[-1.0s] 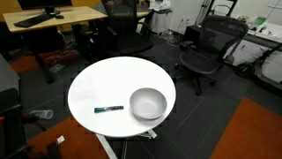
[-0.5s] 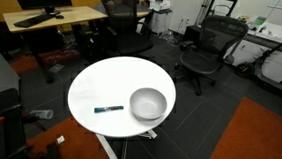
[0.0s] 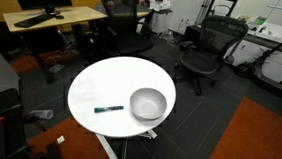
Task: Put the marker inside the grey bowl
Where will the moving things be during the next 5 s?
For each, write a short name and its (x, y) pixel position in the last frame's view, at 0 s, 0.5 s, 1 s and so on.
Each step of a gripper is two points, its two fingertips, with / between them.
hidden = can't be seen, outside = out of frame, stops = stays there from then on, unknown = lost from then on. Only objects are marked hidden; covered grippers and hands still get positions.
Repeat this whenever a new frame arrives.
gripper: outside (49, 10)/(39, 1) (60, 31)/(54, 19) (70, 58)/(69, 41) (82, 83)/(83, 64) (88, 101)/(91, 82) (91, 112)/(95, 93) (95, 115)/(98, 98) (98, 115)/(100, 99) (102, 117)/(104, 102) (107, 112)/(108, 106)

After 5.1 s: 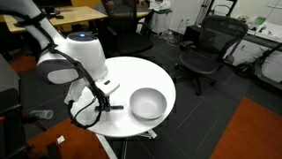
teal and black marker: (109, 108) (111, 106) (119, 92) (127, 88) (135, 84) (143, 81) (144, 91) (146, 102) (147, 108) stops
gripper: (108, 111)/(108, 107) (110, 109)/(110, 106) (117, 96)/(117, 93) (128, 85)/(127, 82) (135, 79)/(135, 76) (142, 84)/(142, 81) (146, 96)/(145, 93) (147, 103)/(146, 95) (150, 100)/(148, 84) (145, 86)/(143, 69) (123, 78)/(120, 61)

